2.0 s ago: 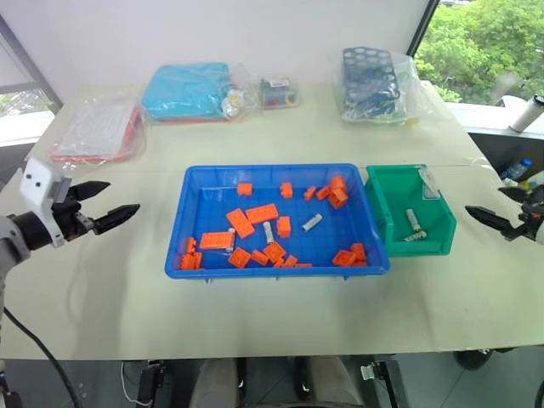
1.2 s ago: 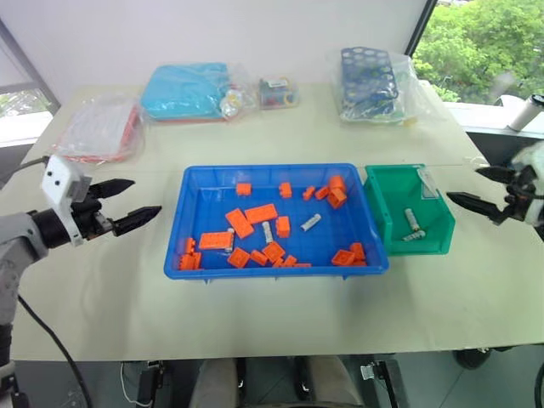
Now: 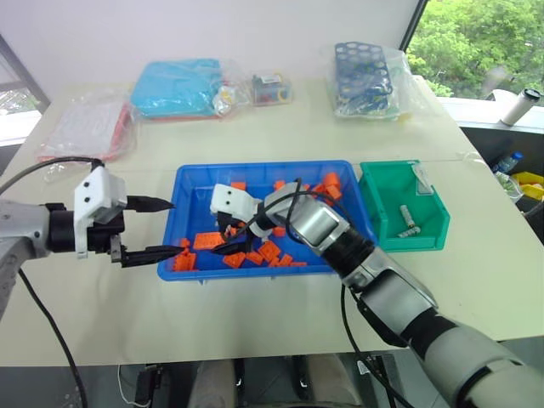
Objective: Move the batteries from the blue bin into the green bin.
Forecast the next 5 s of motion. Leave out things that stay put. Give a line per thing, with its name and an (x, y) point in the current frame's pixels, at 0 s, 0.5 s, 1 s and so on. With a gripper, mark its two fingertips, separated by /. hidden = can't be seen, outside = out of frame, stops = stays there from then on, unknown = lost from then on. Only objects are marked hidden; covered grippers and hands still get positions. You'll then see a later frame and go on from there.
grey battery: (224, 241) (224, 241) (226, 239) (224, 239) (216, 238) (209, 237) (209, 237) (239, 223) (313, 188) (384, 182) (393, 214)
long orange brick: (210, 241) (210, 237) (221, 208) (229, 199) (228, 199) (228, 199) (228, 199) (229, 199) stops
left gripper: (175, 206)/(185, 249) (172, 201)/(183, 243) (178, 198)/(188, 241) (182, 199)/(191, 241) (184, 203)/(193, 244) (179, 203)/(189, 244) (168, 202)/(180, 242) (172, 200)/(185, 240) (194, 196)/(207, 237) (211, 191)/(223, 233) (215, 195)/(227, 235)
right gripper: (218, 223)/(211, 251) (210, 228)/(207, 244) (213, 197)/(209, 219) (219, 197)/(211, 229) (230, 216)/(223, 248) (224, 219)/(219, 251) (216, 222)/(211, 253) (242, 211)/(236, 239) (317, 179)/(304, 201) (384, 168)/(363, 188) (350, 168)/(335, 201)

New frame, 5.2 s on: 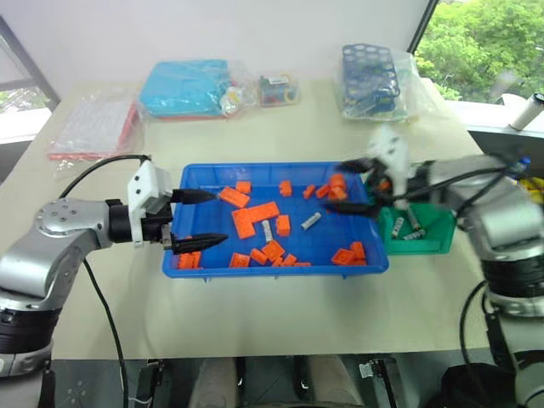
grey battery: (267, 231) (268, 231) (267, 231) (266, 229) (265, 224) (268, 219) (273, 219) (280, 222) (364, 196) (415, 189) (407, 209)
small orange brick: (283, 225) (283, 225) (283, 225) (283, 225) (284, 224) (283, 223) (291, 228) (312, 245) (322, 254) stops
square orange brick: (273, 251) (274, 251) (276, 251) (281, 251) stops
left gripper: (217, 196)/(229, 236) (210, 198)/(224, 239) (206, 194)/(221, 235) (206, 190)/(221, 231) (207, 189)/(221, 230) (208, 187)/(223, 227) (207, 187)/(223, 226) (207, 186)/(222, 225) (212, 186)/(226, 225) (219, 188)/(232, 228) (226, 190)/(237, 232)
right gripper: (336, 167)/(324, 207) (276, 203)/(266, 238) (269, 214)/(259, 245) (269, 218)/(261, 242) (269, 216)/(263, 236) (267, 212)/(262, 228) (263, 211)/(260, 222) (262, 210)/(259, 219) (342, 184)/(338, 192) (371, 176)/(368, 188) (330, 191)/(330, 211)

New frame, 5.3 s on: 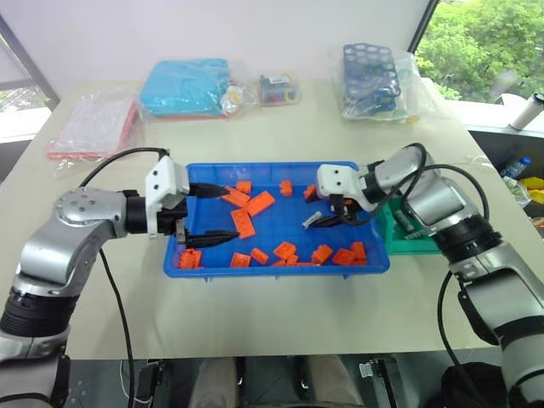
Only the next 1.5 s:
grey battery: (312, 220) (343, 210) (382, 198) (422, 201)
left gripper: (230, 192)/(241, 234) (226, 191)/(238, 232) (226, 189)/(238, 228) (224, 185)/(235, 224)
right gripper: (305, 201)/(308, 225) (337, 194)/(337, 212) (376, 185)/(372, 197) (416, 191)/(411, 197)

